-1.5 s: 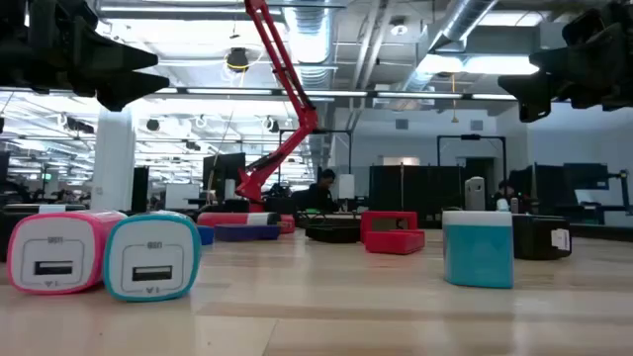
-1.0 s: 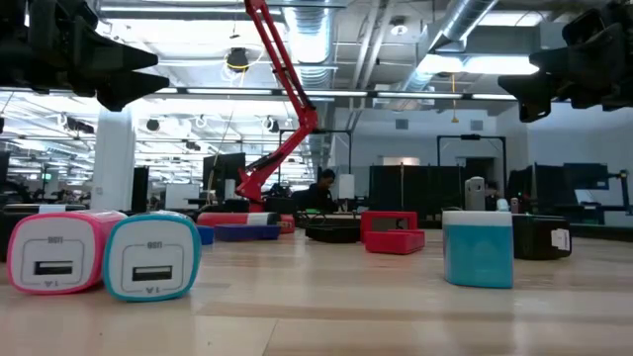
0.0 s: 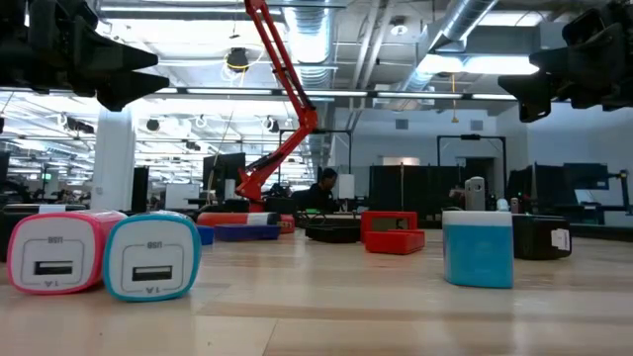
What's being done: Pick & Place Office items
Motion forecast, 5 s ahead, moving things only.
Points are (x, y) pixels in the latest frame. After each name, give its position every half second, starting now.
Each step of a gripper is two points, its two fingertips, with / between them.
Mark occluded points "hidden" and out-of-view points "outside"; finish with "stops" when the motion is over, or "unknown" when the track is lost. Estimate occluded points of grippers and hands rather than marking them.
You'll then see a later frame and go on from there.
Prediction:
robot's right gripper: (529, 64)/(499, 83) (529, 64)/(499, 83) (529, 64)/(499, 83) (529, 64)/(499, 83) (529, 64)/(499, 83) (529, 64)/(499, 83) (529, 64)/(499, 83) (529, 64)/(499, 83) (530, 60)/(500, 83) (515, 67)/(493, 90) (499, 82)/(486, 105)

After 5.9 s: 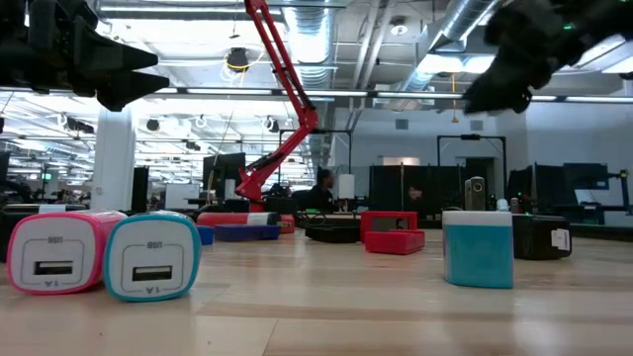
purple charger: (518, 224) (518, 224) (518, 224) (518, 224) (518, 224) hidden hidden (522, 197) hidden hidden hidden
robot's right gripper: (465, 104)/(465, 118) (487, 189)/(485, 188) (470, 195)/(477, 194) (483, 190)/(487, 193) (505, 214)/(509, 212) (503, 219)/(507, 218) (515, 235)/(519, 233) (517, 229)/(517, 228) outside outside outside

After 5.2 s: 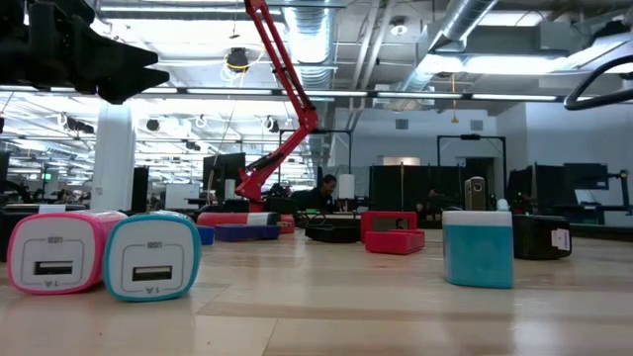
robot's left gripper: (170, 75)/(158, 60) (169, 75)/(158, 59) (169, 74)/(158, 55) (173, 87)/(162, 66) (184, 113)/(171, 96) (217, 171)/(182, 175) (208, 202)/(161, 212) (200, 205)/(160, 213) (200, 206)/(161, 213) (198, 222)/(158, 232) (208, 211)/(169, 222)
robot's right gripper: outside outside (564, 110)/(586, 126) (442, 101)/(445, 119) (414, 123)/(410, 138) (410, 128)/(408, 143) (414, 134)/(412, 148) stops

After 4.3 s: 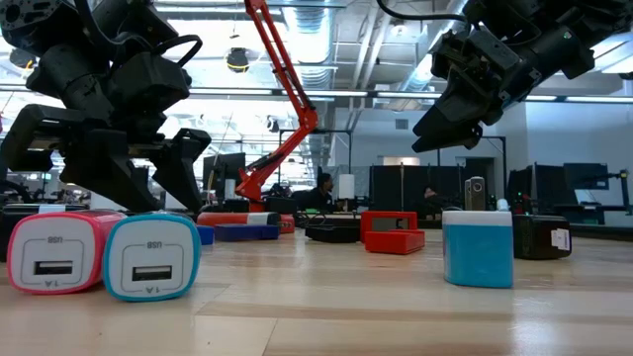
blue digital clock: (188, 235) (195, 235) (203, 235) (212, 235) (219, 234) (226, 231) (226, 228) (226, 225) (229, 232) (222, 232) (231, 197)
dark blue rectangular device: (247, 232) (247, 232) (247, 232) (247, 232) (253, 232) (259, 231) (263, 231) stops
robot's left gripper: (199, 206)/(159, 213) (207, 223)/(167, 236) (210, 207)/(171, 218) (217, 234)/(181, 250) (220, 237)/(191, 251) (220, 237)/(202, 248) (227, 232)/(211, 242) (228, 231)/(205, 246) (224, 236)/(202, 248) (215, 238)/(200, 244) (229, 189)/(215, 196)
robot's right gripper: (413, 133)/(412, 149) (413, 133)/(412, 149) (413, 133)/(413, 149) (413, 133)/(412, 149) (413, 133)/(413, 149) (413, 133)/(412, 149) (413, 133)/(413, 149) (413, 133)/(413, 149) (413, 133)/(413, 149) (410, 128)/(410, 145) (375, 119)/(381, 146)

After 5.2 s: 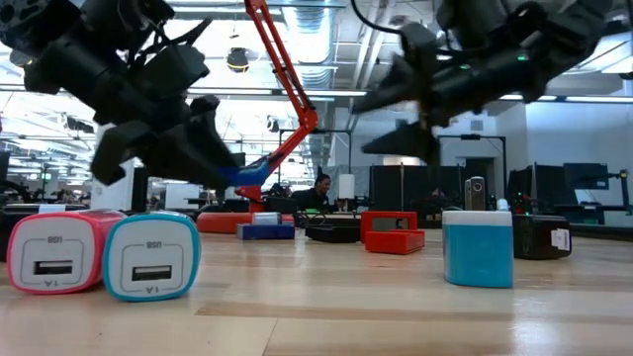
blue digital clock: (241, 175) (247, 165) (253, 155) (256, 152) (256, 158) (250, 159) (237, 156) (223, 153) hidden hidden hidden
robot's left gripper: (241, 168)/(229, 181) (253, 144)/(247, 158) (254, 141)/(249, 155) (254, 140)/(249, 156) (249, 154)/(250, 153) (249, 158)/(246, 154) (248, 161)/(247, 159) (226, 168)/(224, 167) (98, 132)/(89, 127) outside outside
robot's right gripper: (346, 111)/(356, 148) (274, 122)/(293, 162) (256, 139)/(271, 165) (265, 154)/(268, 159) (268, 162)/(270, 164) (264, 163)/(267, 164) (264, 162)/(266, 163) (271, 167)/(276, 172) (314, 142)/(320, 156) (313, 155)/(324, 169) (312, 154)/(325, 170)

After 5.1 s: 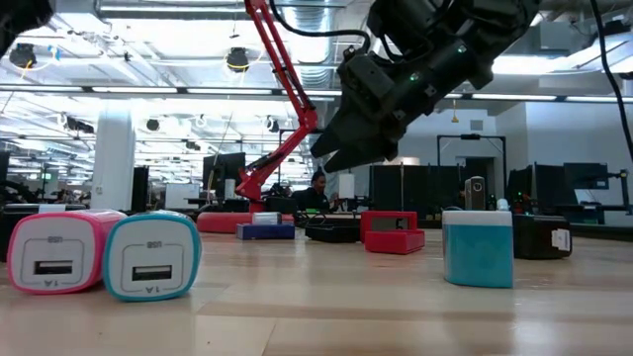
black charger with white label: (539, 237) (539, 237) (539, 237) (539, 237) (539, 237) (539, 237) (539, 237) (548, 238) (459, 133) (345, 1) (330, 26)
robot's left gripper: outside outside outside outside outside (133, 81)/(128, 68) (173, 99)/(179, 93) (176, 104)/(183, 99) (181, 102)/(188, 95) (248, 77)/(256, 72) (281, 70)/(284, 71)
robot's right gripper: (312, 153)/(324, 169) (305, 144)/(318, 161) (306, 145)/(318, 162) (306, 143)/(317, 162) (376, 122)/(379, 149) (493, 148)/(475, 172) (550, 213)/(502, 217) (541, 265)/(510, 258) (429, 152)/(420, 154) outside (320, 38)/(321, 58)

